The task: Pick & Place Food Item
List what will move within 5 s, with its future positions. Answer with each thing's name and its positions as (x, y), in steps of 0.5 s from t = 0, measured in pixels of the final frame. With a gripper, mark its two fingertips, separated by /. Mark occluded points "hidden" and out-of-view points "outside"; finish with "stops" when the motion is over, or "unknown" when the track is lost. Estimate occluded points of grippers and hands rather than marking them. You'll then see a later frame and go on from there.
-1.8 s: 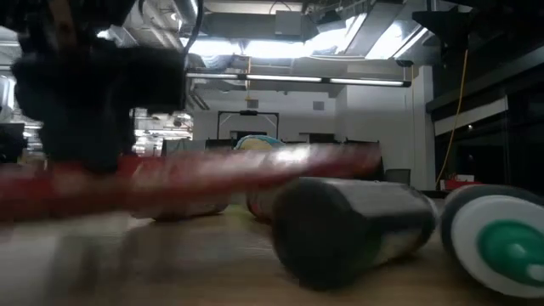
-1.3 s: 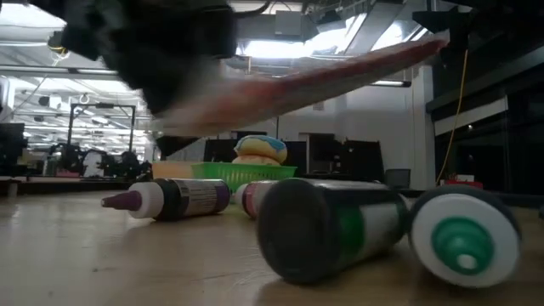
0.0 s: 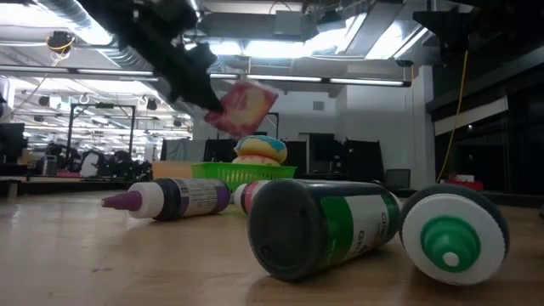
red popcorn packet: (241, 109) (230, 135) hidden hidden hidden hidden hidden hidden hidden hidden hidden
robot's left gripper: (222, 112)/(222, 112) (219, 140)/(219, 140) (198, 156)/(198, 156) (194, 160)/(197, 160) (225, 124)/(232, 123) (265, 25)/(266, 14) (237, 3)/outside (219, 94)/(213, 92) (252, 146)/(229, 158) (265, 164)/(240, 177) (260, 197)/(233, 210)
robot's right gripper: outside/(413, 21) (426, 0)/(412, 23) (422, 7)/(409, 29) (422, 7)/(409, 29) (422, 8)/(409, 29) (424, 0)/(410, 22) (411, 6)/(399, 28) (396, 16)/(387, 36) stops

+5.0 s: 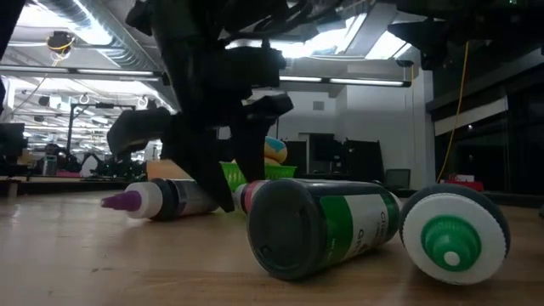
pink food coloring bottle: (264, 199) (298, 198) (311, 200) (300, 201) (295, 201) (302, 199) (319, 193) (336, 182) (388, 114) (468, 14) (475, 3)
green-tipped food coloring bottle: (455, 234) (455, 234) (455, 234) (455, 234) (459, 234) (464, 235) (469, 236) (474, 237) (479, 237) stops
robot's left gripper: (260, 197)/(233, 210) (258, 194)/(255, 196) (271, 182)/(261, 189) (269, 189)/(239, 202) (266, 189)/(237, 198) (272, 182)/(247, 185) (270, 222)/(248, 228) (296, 201)/(284, 205) (344, 145)/(336, 146) (414, 55)/(411, 52) outside

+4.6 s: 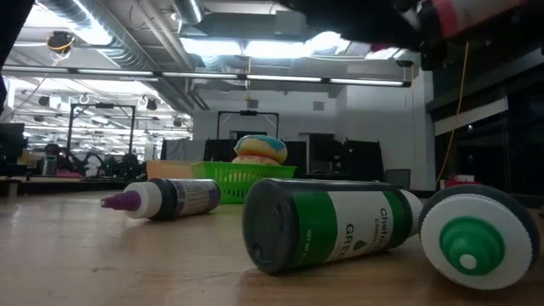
pink food coloring bottle: (472, 10) (476, 1) (422, 19) (373, 42) (354, 47) (366, 33) (374, 25) (376, 25) (375, 29) (375, 33) hidden
robot's left gripper: (423, 44)/(421, 41) outside (385, 42)/(386, 45) (327, 58)/(324, 66) (329, 52)/(327, 60) (344, 35)/(343, 44) (350, 30)/(349, 38) (351, 28)/(350, 37) (350, 28)/(349, 37) (329, 7)/(329, 23) (289, 4)/(289, 14)
robot's right gripper: (397, 14)/(388, 35) (396, 15)/(387, 35) outside/(388, 18) outside/(389, 15) (387, 18)/(377, 47) (390, 14)/(378, 43) (390, 14)/(378, 40) (388, 18)/(380, 36) (386, 21)/(380, 35) (383, 36)/(379, 47) (418, 14)/(402, 33)

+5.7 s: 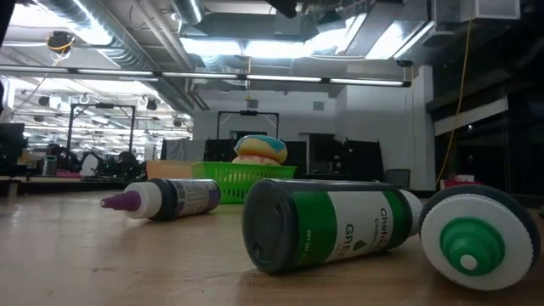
robot's left gripper: (294, 9)/(294, 17) outside/(316, 3) (320, 2)/(320, 7) (319, 9)/(319, 13) (320, 10)/(320, 15) (320, 14)/(320, 19) (325, 24)/(327, 25) (330, 115)/(336, 119) (329, 148)/(336, 154) (337, 175)/(349, 177) (335, 201)/(349, 204)
robot's right gripper: outside/(538, 1) outside outside outside outside outside outside/(438, 21) (414, 12)/(420, 25) outside/(425, 7) outside outside

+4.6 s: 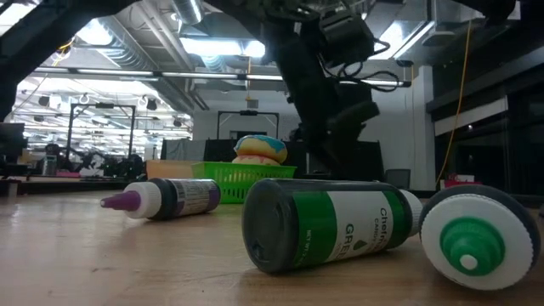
robot's left gripper: (341, 178)/(354, 180) (335, 202)/(348, 205) (352, 200)/(357, 202) (396, 108)/(400, 106) (435, 14)/(440, 6) outside outside outside outside outside (365, 19)/(371, 2)

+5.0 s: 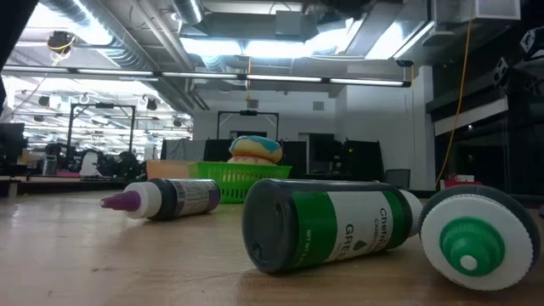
robot's left gripper: (365, 19)/(371, 2) (235, 69)/(248, 61) (175, 151)/(191, 159) (166, 170)/(183, 181) (161, 224)/(177, 237) (280, 130)/(294, 124) outside outside outside outside (331, 107)/(386, 86)

